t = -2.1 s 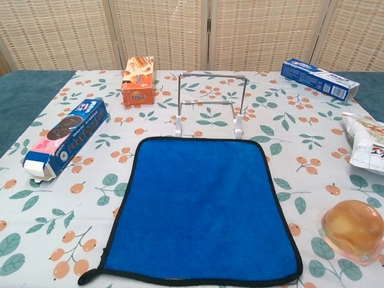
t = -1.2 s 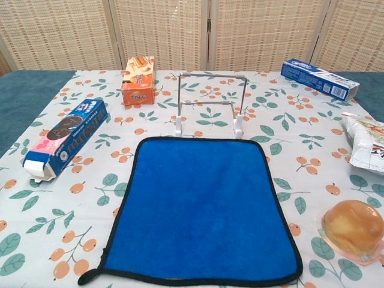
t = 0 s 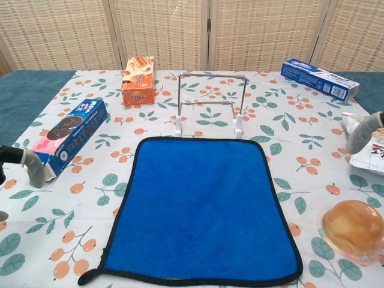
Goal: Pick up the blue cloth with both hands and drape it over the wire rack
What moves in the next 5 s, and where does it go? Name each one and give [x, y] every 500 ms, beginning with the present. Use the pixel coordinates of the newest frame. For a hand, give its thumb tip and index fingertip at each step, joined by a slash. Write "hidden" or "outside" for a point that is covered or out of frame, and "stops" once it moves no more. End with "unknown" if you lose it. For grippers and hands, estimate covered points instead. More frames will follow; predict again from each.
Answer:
left robot hand: [6, 216]/[38, 185] [36, 248]/[69, 219] [71, 274]/[102, 247] [89, 275]/[117, 248] [101, 270]/[124, 247] [108, 262]/[124, 245] [109, 256]/[119, 247] [111, 258]/[118, 250] [112, 258]/[117, 250] [111, 257]/[117, 249] [110, 255]/[115, 247]
right robot hand: [383, 184]/[351, 151] [361, 218]/[319, 182] [343, 240]/[301, 206] [345, 240]/[304, 206] [345, 239]/[306, 205] [341, 240]/[302, 206] [325, 253]/[287, 224] [302, 276]/[267, 252] [297, 281]/[263, 259] [286, 274]/[256, 257] [272, 258]/[259, 254]

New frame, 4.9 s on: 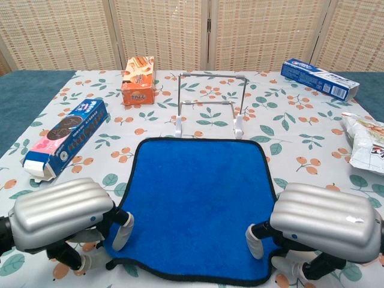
blue cloth with grey underside: [198, 204] [197, 202] [197, 193] [204, 156] [211, 116] [216, 92] [215, 89] [216, 85] [211, 83] [209, 88] [209, 90]
left robot hand: [110, 256]/[116, 248] [109, 250]/[114, 243] [112, 222]/[116, 214] [128, 127]/[132, 118] [154, 74]/[157, 63] [169, 44]/[170, 33] [173, 37]/[173, 26] [175, 31]/[174, 22] [163, 28]/[162, 19] [157, 38]/[157, 30] [158, 45]/[158, 37]
right robot hand: [274, 260]/[259, 256] [268, 247]/[259, 247] [263, 214]/[255, 215] [274, 112]/[265, 113] [298, 48]/[290, 51] [307, 15]/[299, 18] [292, 10]/[287, 11] [283, 5]/[278, 5] [270, 9]/[266, 8] [254, 22]/[251, 21] [243, 33]/[240, 32]

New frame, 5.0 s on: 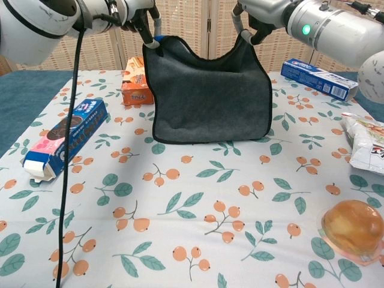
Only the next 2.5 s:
blue cloth with grey underside: [209, 90] [212, 100] [211, 103] stops
left robot hand: [158, 45]/[158, 37] [152, 58]/[158, 37] [144, 56]/[147, 16] [102, 53]/[108, 26] [28, 69]/[43, 34] outside
right robot hand: [243, 33]/[240, 32] [254, 47]/[247, 35] [272, 50]/[260, 0] [304, 36]/[290, 17] [383, 51]/[373, 28] outside

